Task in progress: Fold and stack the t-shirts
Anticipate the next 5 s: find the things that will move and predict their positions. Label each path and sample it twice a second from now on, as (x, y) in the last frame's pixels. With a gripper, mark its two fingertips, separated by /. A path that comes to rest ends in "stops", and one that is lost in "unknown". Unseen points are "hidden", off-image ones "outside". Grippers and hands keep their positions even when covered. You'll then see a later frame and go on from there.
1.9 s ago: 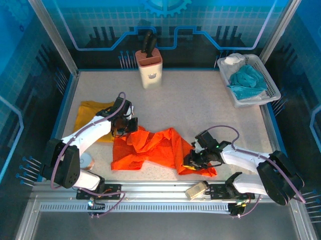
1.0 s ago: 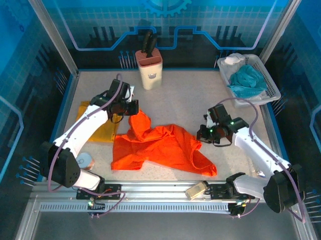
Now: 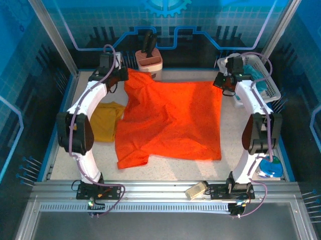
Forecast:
robot's left gripper: (125, 72)/(125, 72) (120, 76)/(130, 75) (114, 113)/(124, 109) (123, 151)/(131, 148) (121, 167)/(130, 163) (124, 161)/(131, 157) (120, 163)/(129, 160) (125, 165)/(132, 163) (126, 165)/(129, 164) (127, 164)/(127, 164) (131, 143)/(131, 143)
robot's right gripper: (219, 83)/(219, 84) (206, 85)/(220, 90) (205, 108)/(220, 115) (209, 132)/(220, 140) (211, 147)/(220, 154) (213, 151)/(221, 158) (216, 153)/(221, 158) (216, 153)/(221, 158) (217, 155)/(221, 157) (220, 153)/(220, 153) (220, 130)/(221, 130)

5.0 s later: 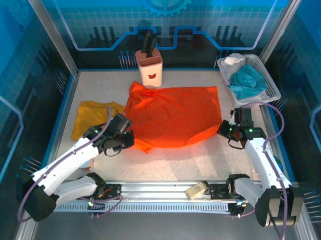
orange t-shirt: (171, 117) (172, 102) (172, 104) (174, 119) (176, 135) (172, 133) (177, 124) (177, 128) (177, 131) stops
robot's left gripper: (131, 142)/(131, 142) (120, 87)/(120, 87) (107, 78)/(107, 78) (92, 70)/(92, 70) (127, 77)/(127, 77) (130, 90)/(130, 90) (137, 82)/(137, 82) (135, 96)/(135, 96) (133, 110)/(134, 110) (133, 117)/(133, 117) (128, 130)/(131, 125)
robot's right gripper: (220, 129)/(221, 129) (225, 94)/(226, 94) (241, 85)/(241, 85) (257, 84)/(258, 84) (233, 91)/(234, 91) (216, 101)/(216, 101) (223, 94)/(223, 95) (221, 105)/(221, 106) (222, 111)/(223, 112) (222, 115)/(222, 115) (219, 116)/(226, 120)

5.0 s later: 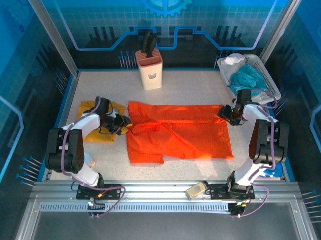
robot's left gripper: (128, 130)/(131, 125) (134, 103)/(138, 100) (140, 107)/(143, 104) (133, 108)/(135, 104) (131, 105)/(134, 102) (124, 118)/(130, 113) (122, 154)/(129, 148) (127, 164)/(133, 159) (129, 163)/(135, 158) (136, 155)/(136, 155) (145, 133)/(145, 133)
robot's right gripper: (219, 116)/(226, 120) (213, 102)/(221, 107) (208, 105)/(215, 111) (210, 105)/(217, 111) (205, 101)/(214, 108) (209, 110)/(224, 118) (218, 139)/(230, 148) (219, 150)/(228, 158) (220, 149)/(226, 155) (222, 150)/(224, 151) (222, 142)/(222, 142)

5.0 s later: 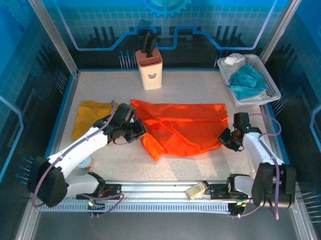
robot's left gripper: (145, 133)/(145, 133) (149, 122)/(156, 118) (139, 143)/(145, 139) (147, 143)/(152, 139) (148, 140)/(152, 136) (147, 140)/(151, 136) (148, 136)/(148, 136) (145, 138)/(145, 138) (145, 138)/(145, 138) (143, 139)/(143, 139) (136, 146)/(136, 146)
robot's right gripper: (222, 142)/(222, 142) (218, 136)/(221, 138) (215, 134)/(222, 140) (215, 134)/(223, 140) (217, 134)/(224, 140) (218, 134)/(225, 141) (222, 137)/(229, 144) (223, 138)/(227, 143) (224, 136)/(227, 139) (225, 137)/(225, 138) (228, 143)/(228, 143)

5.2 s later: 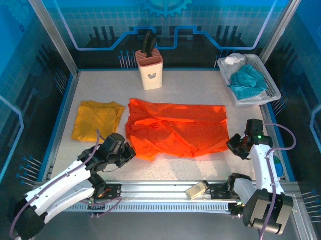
orange t-shirt: (177, 130) (177, 128) (177, 127) (177, 126) (177, 125) (177, 123) (177, 122) stops
robot's left gripper: (135, 154)/(135, 154) (134, 160)/(134, 160) (136, 134)/(136, 134) (137, 119)/(137, 119) (138, 117)/(138, 117) (139, 111)/(139, 111) (128, 112)/(136, 107) (136, 127)/(144, 123) (132, 132)/(139, 128) (129, 128)/(137, 125) (135, 121)/(143, 117)
robot's right gripper: (229, 148)/(230, 148) (231, 156)/(231, 156) (229, 146)/(229, 147) (228, 138)/(229, 139) (227, 132)/(227, 132) (227, 129)/(227, 129) (218, 114)/(227, 127) (207, 118)/(219, 129) (211, 126)/(222, 137) (212, 126)/(224, 136) (207, 114)/(218, 118)

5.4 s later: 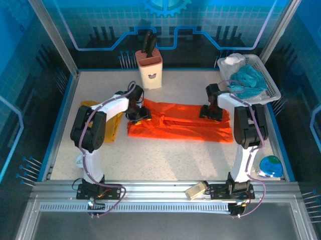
orange t-shirt: (180, 121) (178, 127) (177, 132) (176, 136) (176, 137) (176, 137) (182, 132) (187, 126) (190, 123) (192, 121) (192, 121)
robot's left gripper: (141, 123)/(149, 120) (142, 118)/(150, 117) (163, 113)/(169, 113) (170, 113)/(177, 112) (152, 101)/(162, 101) (135, 131)/(144, 129) (140, 145)/(149, 142) (156, 154)/(164, 153) (164, 152)/(173, 151) (165, 156)/(173, 155) (169, 157)/(175, 156)
robot's right gripper: (203, 118)/(214, 120) (192, 125)/(202, 125) (175, 143)/(185, 146) (169, 146)/(181, 149) (173, 118)/(187, 120) (171, 115)/(183, 115) (179, 102)/(191, 104) (190, 90)/(204, 95) (196, 95)/(212, 99) (206, 135)/(219, 140) (206, 152)/(214, 156)

